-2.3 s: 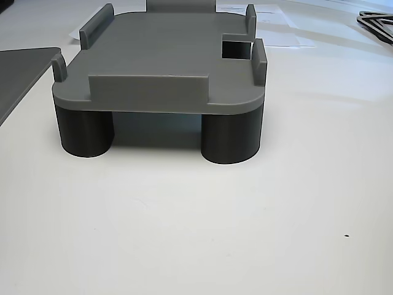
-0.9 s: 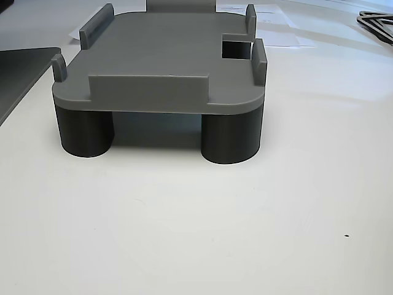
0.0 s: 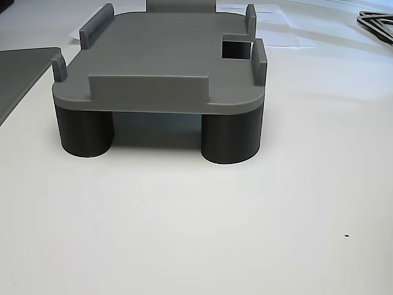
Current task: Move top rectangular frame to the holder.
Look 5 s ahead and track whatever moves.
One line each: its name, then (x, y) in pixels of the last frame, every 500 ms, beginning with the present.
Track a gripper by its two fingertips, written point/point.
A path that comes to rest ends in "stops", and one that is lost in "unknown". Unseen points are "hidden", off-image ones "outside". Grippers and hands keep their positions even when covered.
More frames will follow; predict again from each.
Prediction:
rectangular frame with tan tape: hidden hidden hidden hidden hidden hidden hidden hidden hidden (36, 4) (67, 3)

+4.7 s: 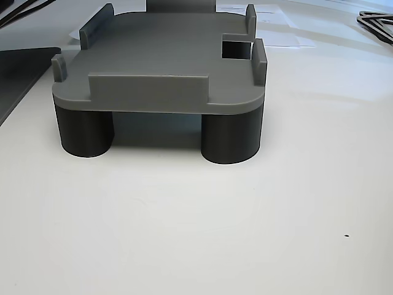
rectangular frame with tan tape: (36, 4) (88, 2) (141, 1) (182, 1) (174, 4) (171, 16) (169, 27) (168, 29) (167, 30) (167, 34) (168, 45)
black robot gripper: outside outside outside (90, 18)/(101, 16) (79, 28)/(91, 26) (77, 40)/(89, 37) (75, 50)/(87, 47) (74, 51)/(87, 48) (73, 52)/(87, 49) (69, 53)/(89, 48) (50, 49)/(103, 41)

